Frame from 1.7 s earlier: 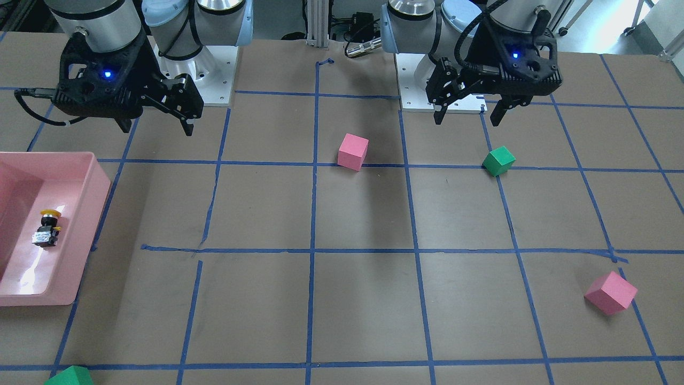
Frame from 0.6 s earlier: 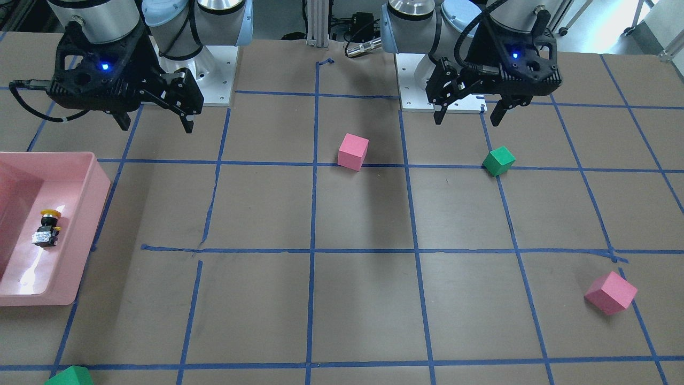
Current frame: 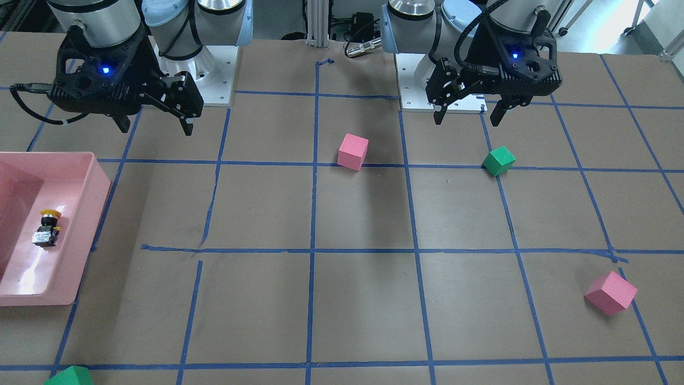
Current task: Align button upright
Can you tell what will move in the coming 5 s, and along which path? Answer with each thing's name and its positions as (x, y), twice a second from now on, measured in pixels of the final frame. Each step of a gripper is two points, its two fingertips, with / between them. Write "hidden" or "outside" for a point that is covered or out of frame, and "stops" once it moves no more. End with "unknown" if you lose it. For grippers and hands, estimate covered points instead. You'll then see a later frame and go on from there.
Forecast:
robot's right gripper: (187, 131)/(130, 128) (157, 140)/(100, 134) (78, 153)/(20, 146) (27, 190)/outside (30, 209)/outside (45, 213)/(2, 208) (48, 222)/(7, 216) (55, 225)/(17, 219) (66, 225)/(29, 219) (69, 226)/(34, 219) (63, 226)/(45, 223)

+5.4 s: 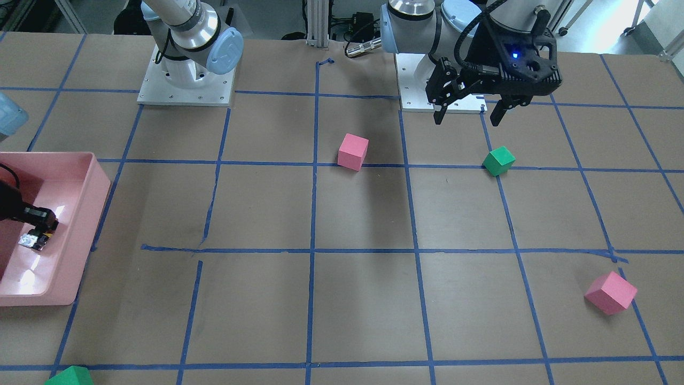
yellow-capped push button: (37, 233) (14, 230) hidden hidden hidden hidden hidden hidden hidden hidden (323, 277)
robot's right gripper: (56, 227)/(43, 224) (31, 226)/(17, 223) (9, 212)/outside (23, 208)/(5, 206) (131, 220)/(113, 221) (232, 239)/(216, 242) (288, 250)/(273, 254) (319, 259)/(305, 264) (329, 266)/(315, 270) stops

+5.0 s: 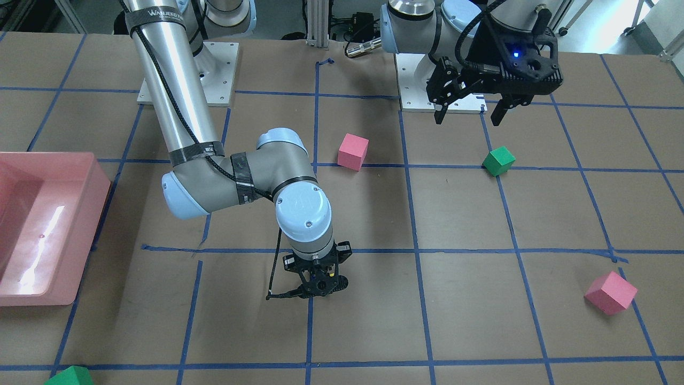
robot's left gripper: (491, 118)/(439, 117) (492, 118)/(440, 117) (491, 122)/(439, 120) (481, 156)/(432, 154) (437, 208)/(390, 209) (375, 235)/(332, 239) (345, 249)/(310, 257) (339, 257)/(306, 265) (336, 261)/(307, 268) (339, 264)/(313, 270) (342, 265)/(317, 272)
robot's right gripper: (329, 264)/(315, 267) (340, 259)/(304, 267) (314, 241)/(271, 249) (223, 218)/(173, 222) (163, 179)/(109, 186) (148, 165)/(93, 174) (146, 154)/(91, 160) (162, 137)/(109, 138) (185, 129)/(132, 131) (179, 125)/(125, 125) (176, 122)/(121, 121)

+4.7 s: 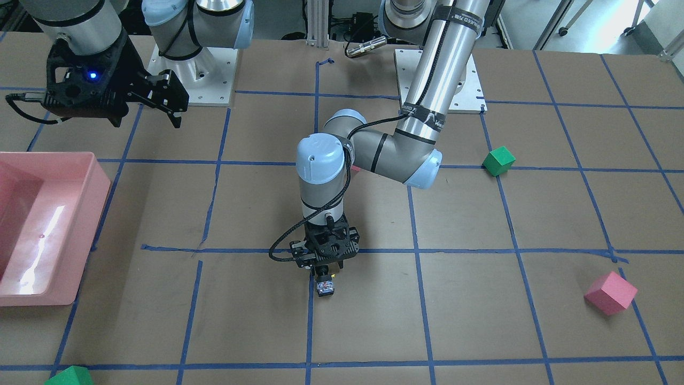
yellow-capped push button: (323, 277) (323, 277) (323, 277) (323, 277) (323, 277) (323, 277) (324, 276) (323, 274) (323, 273) (326, 269) (335, 264)
robot's left gripper: (341, 264)/(316, 271) (340, 265)/(315, 272) (336, 259)/(311, 266) (334, 265)/(308, 270) (339, 263)/(315, 270) (339, 264)/(315, 270) (338, 264)/(315, 269) (334, 265)/(318, 269) (334, 264)/(317, 267) (337, 258)/(319, 260) (348, 248)/(330, 250)
robot's right gripper: (176, 123)/(122, 122) (175, 122)/(121, 122) (176, 118)/(121, 117) (172, 115)/(117, 114) (172, 115)/(117, 113) (172, 115)/(116, 114) (171, 116)/(116, 114) (171, 117)/(115, 115) (165, 117)/(109, 114) stops

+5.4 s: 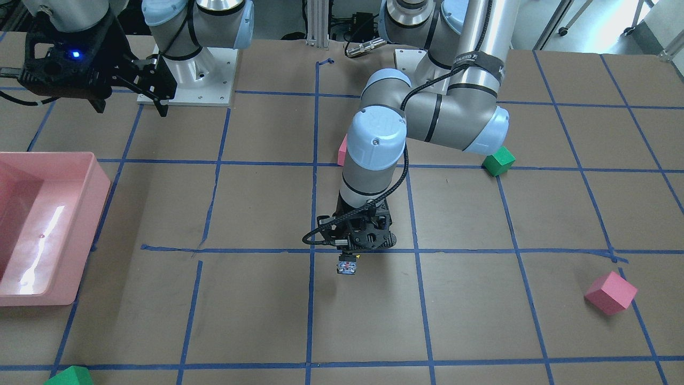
yellow-capped push button: (347, 260) (359, 240) (363, 225) (354, 220) (354, 220) (355, 220) (360, 222) (367, 224) (374, 227) (371, 227) (368, 227)
robot's left gripper: (363, 238)/(346, 241) (376, 217)/(359, 221) (374, 203)/(358, 208) (357, 203)/(344, 212) (358, 202)/(350, 215) (355, 203)/(350, 218) (362, 204)/(357, 219) (374, 209)/(370, 225) (372, 211)/(369, 227) stops

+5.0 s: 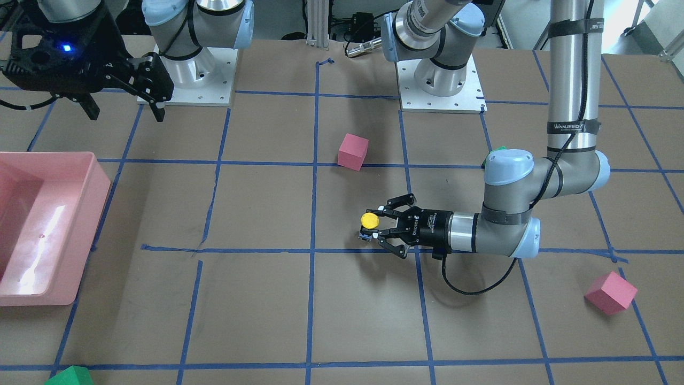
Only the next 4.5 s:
robot's left gripper: (368, 211)/(365, 227) (367, 211)/(363, 226) (368, 210)/(364, 226) (372, 205)/(366, 232) (381, 206)/(373, 239) (420, 206)/(410, 239) (469, 193)/(444, 215) (482, 158)/(444, 170) (485, 123)/(437, 124) (502, 119)/(449, 121)

